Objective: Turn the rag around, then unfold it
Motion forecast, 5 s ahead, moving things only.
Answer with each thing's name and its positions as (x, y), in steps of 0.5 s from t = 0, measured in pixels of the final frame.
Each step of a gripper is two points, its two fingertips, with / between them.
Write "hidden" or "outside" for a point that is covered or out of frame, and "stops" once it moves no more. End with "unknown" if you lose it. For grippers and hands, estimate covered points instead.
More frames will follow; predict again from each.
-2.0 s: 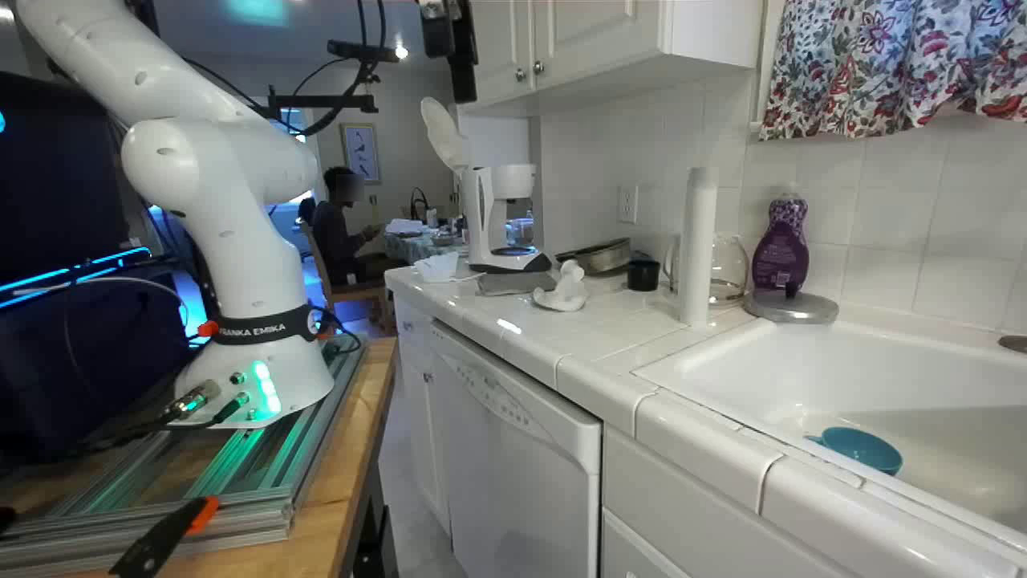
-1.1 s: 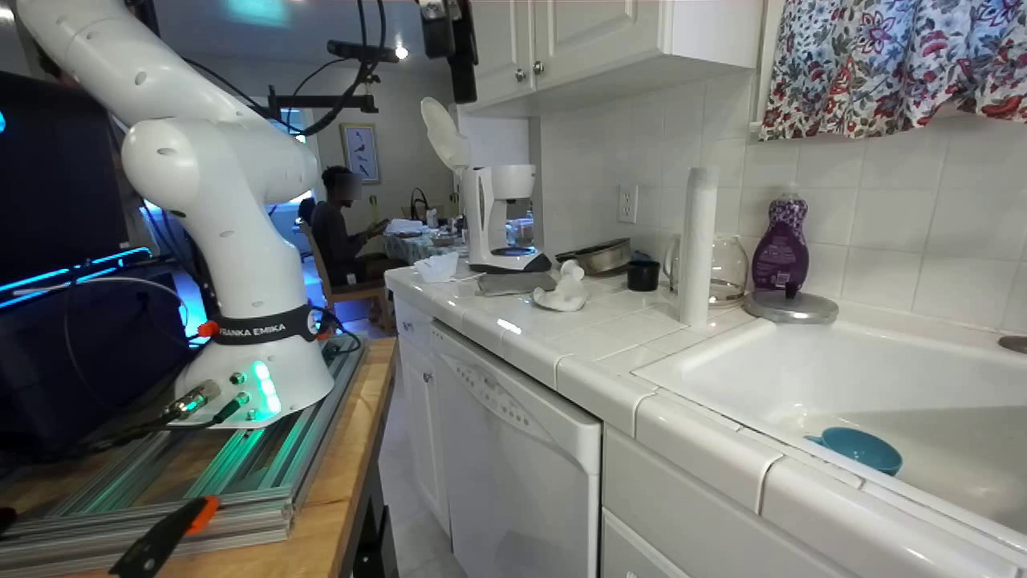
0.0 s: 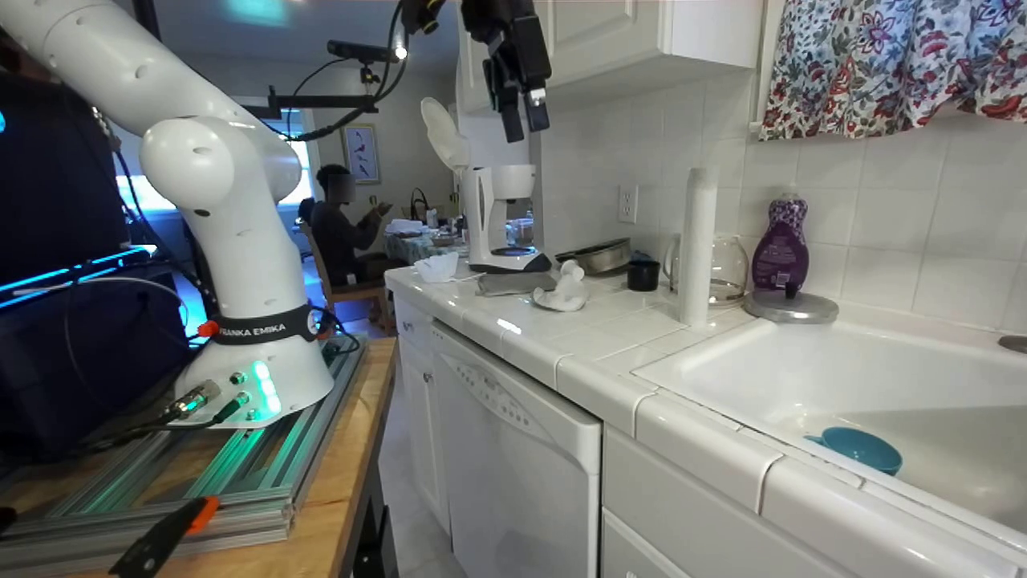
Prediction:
gripper: (540, 129)/(519, 141) (540, 130)/(519, 141) (574, 177)/(538, 177) (557, 232)/(520, 218) (546, 247)/(510, 230) (565, 278)/(526, 257) (584, 298)/(547, 275) (580, 299)/(544, 276) (583, 301)/(548, 279) (588, 304)/(555, 284) (588, 305)/(561, 289)

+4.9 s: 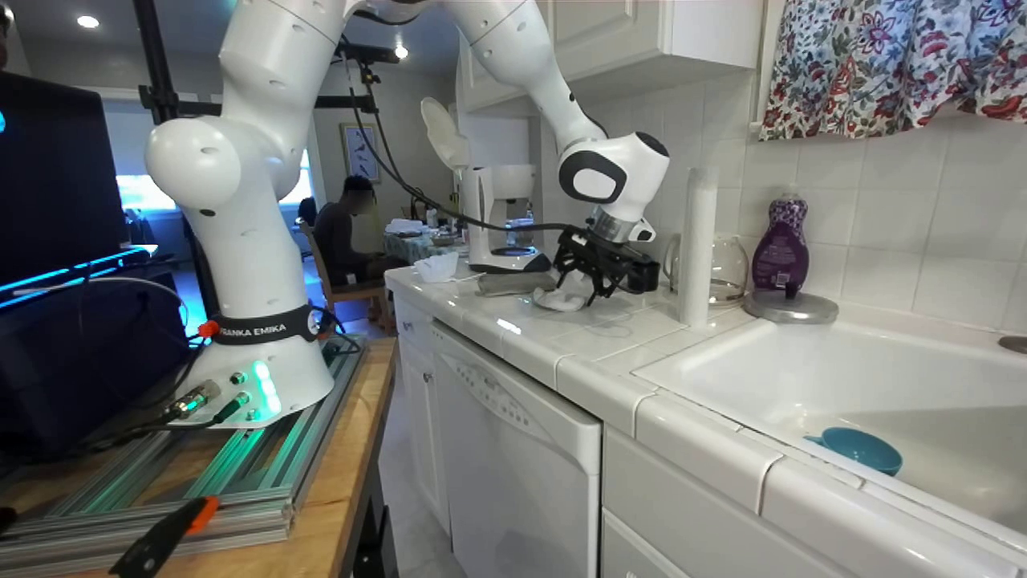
green and white rag: (562, 291) (562, 291) (562, 291) (562, 289) (577, 285) (599, 284) (641, 304) (632, 306) (615, 306) (598, 305) (592, 310)
gripper: (588, 305)/(560, 288) (587, 304)/(571, 295) (585, 301)/(584, 301) (586, 296)/(586, 296) (589, 263)/(589, 262) (616, 232)/(615, 232) (647, 231)/(647, 231) (615, 243)/(614, 243) (580, 265)/(580, 265) (575, 274)/(572, 272) (570, 273)/(549, 262)

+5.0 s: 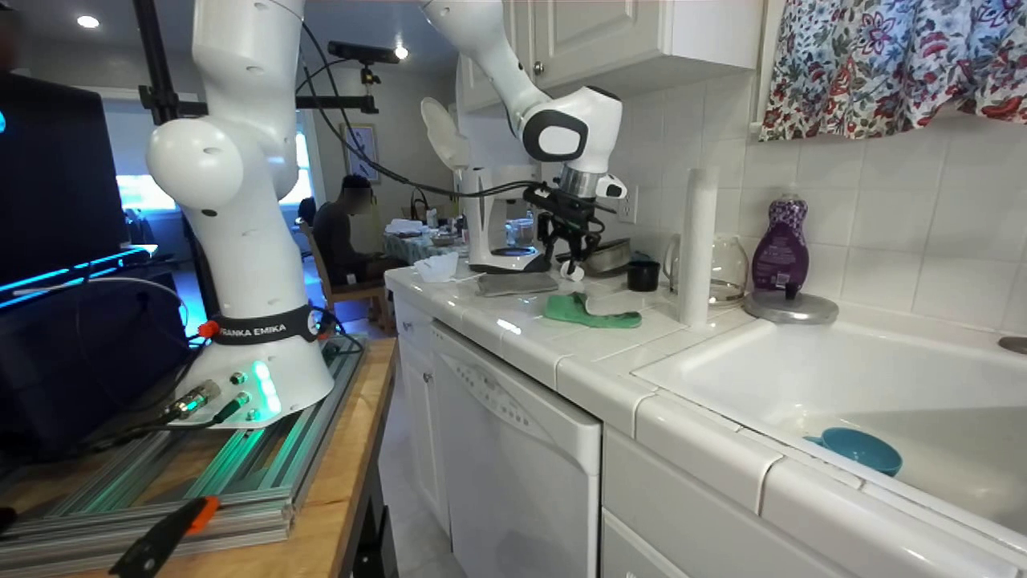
gripper: (570, 273)/(549, 262) (588, 289)/(555, 271) (573, 301)/(535, 283) (570, 297)/(528, 281) (587, 297)/(543, 287) (595, 299)/(554, 295) (592, 303)/(572, 304) (587, 301)/(587, 301) (589, 302)/(585, 302) (599, 300)/(575, 301) (597, 305)/(572, 306)

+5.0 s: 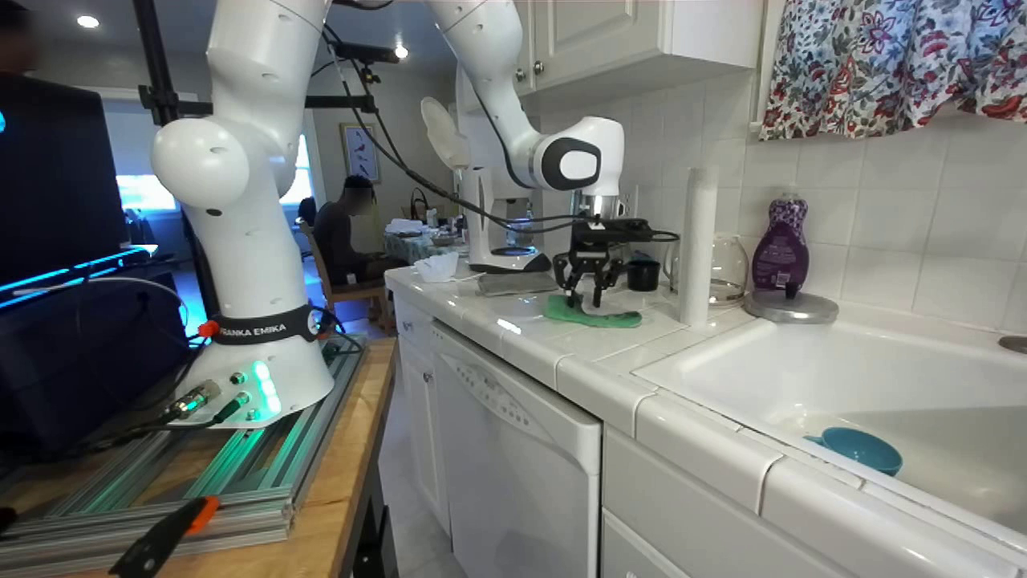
gripper: (597, 305)/(572, 306) (588, 308)/(585, 308) (598, 298)/(597, 299) (617, 274)/(616, 275) (623, 274)/(622, 274) (622, 274)/(622, 275) (626, 278)/(625, 279) (628, 281)/(619, 285) (606, 266)/(579, 269) (567, 269)/(528, 262) (549, 268)/(509, 259)

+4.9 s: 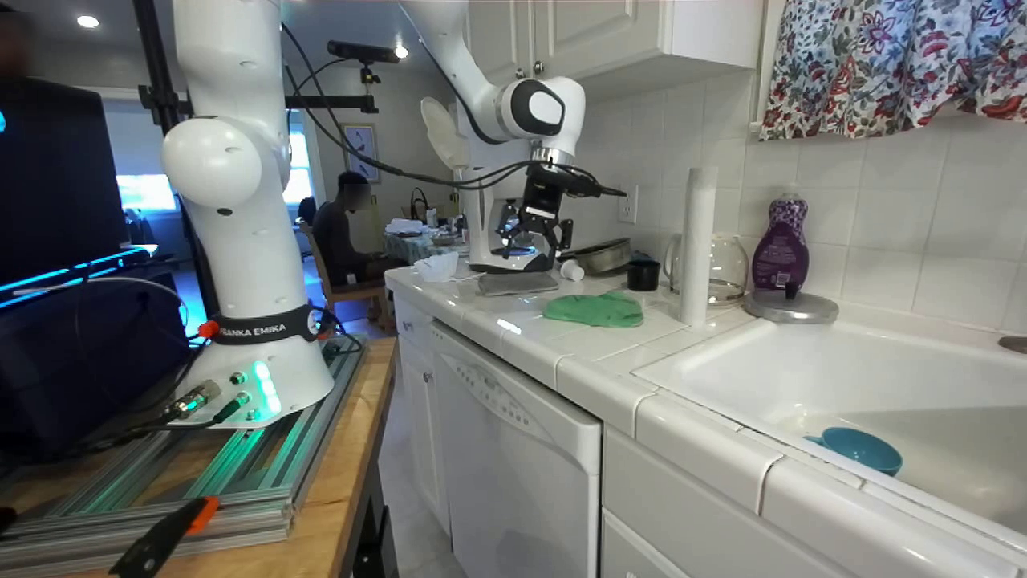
gripper: (549, 268)/(509, 259) (552, 275)/(511, 270) (558, 286)/(514, 289) (560, 290)/(518, 299) (562, 296)/(524, 307) (561, 302)/(538, 310) (551, 307)/(550, 308) (546, 307)/(544, 308) (557, 273)/(556, 273) (553, 273)/(551, 273) (534, 294)/(527, 293)

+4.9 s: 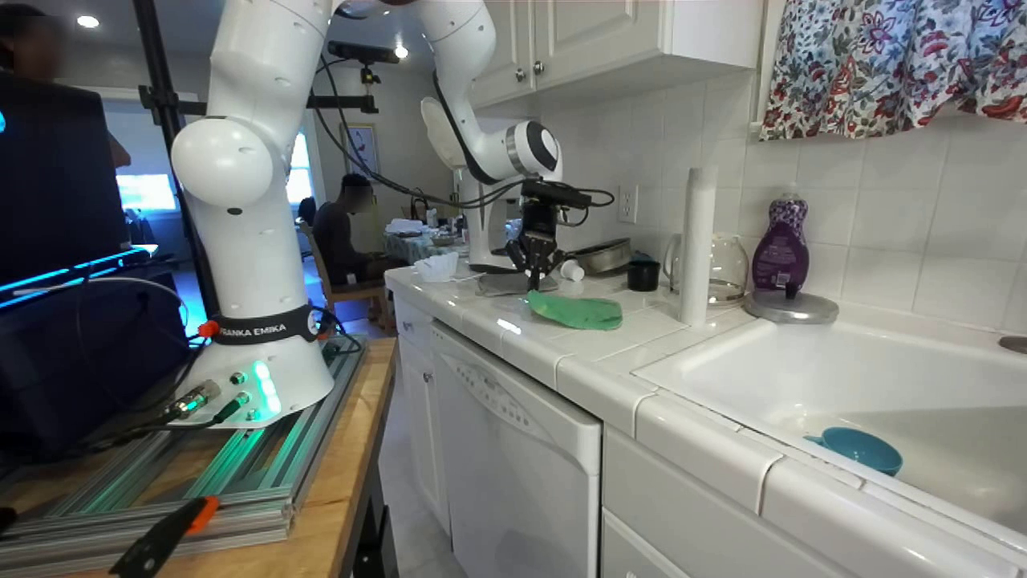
gripper: (537, 289)/(535, 289) (537, 299)/(513, 293) (554, 298)/(521, 295) (545, 297)/(532, 298) (542, 300)/(542, 300) (545, 302)/(545, 302) (547, 307)/(546, 307) (556, 300)/(555, 300) (548, 296)/(547, 296) (552, 287)/(551, 287) (581, 291)/(581, 291)

